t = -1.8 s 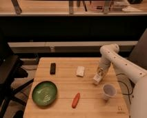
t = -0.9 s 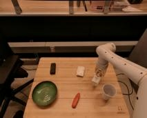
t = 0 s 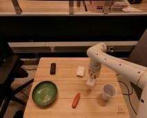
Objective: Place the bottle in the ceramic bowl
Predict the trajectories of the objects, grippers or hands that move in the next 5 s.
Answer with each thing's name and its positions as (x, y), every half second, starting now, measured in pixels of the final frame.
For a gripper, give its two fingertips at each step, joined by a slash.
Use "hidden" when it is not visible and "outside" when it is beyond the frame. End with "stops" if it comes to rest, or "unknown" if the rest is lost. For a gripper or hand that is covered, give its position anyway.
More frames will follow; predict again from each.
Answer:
small white labeled bottle: (91, 81) (85, 83) (82, 86) (77, 88) (72, 91) (66, 91) (63, 91) (62, 92) (61, 92) (59, 93) (58, 95)
robot's right gripper: (93, 74)/(92, 74) (87, 76)/(86, 76) (83, 79)/(81, 78) (78, 82)/(77, 81) (71, 83)/(70, 83) (65, 84)/(64, 84) (63, 84)/(62, 84) (60, 84)/(59, 85) (59, 85)/(58, 85) (57, 86)/(56, 86) (55, 87)/(54, 88)

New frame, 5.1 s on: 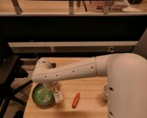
robot's right gripper: (55, 88)/(54, 88) (54, 89)/(53, 89) (54, 89)/(53, 90) (53, 89)/(52, 90) (52, 89)/(51, 90) (54, 89)/(49, 91) (54, 89)/(50, 91) (55, 88)/(48, 93) stops

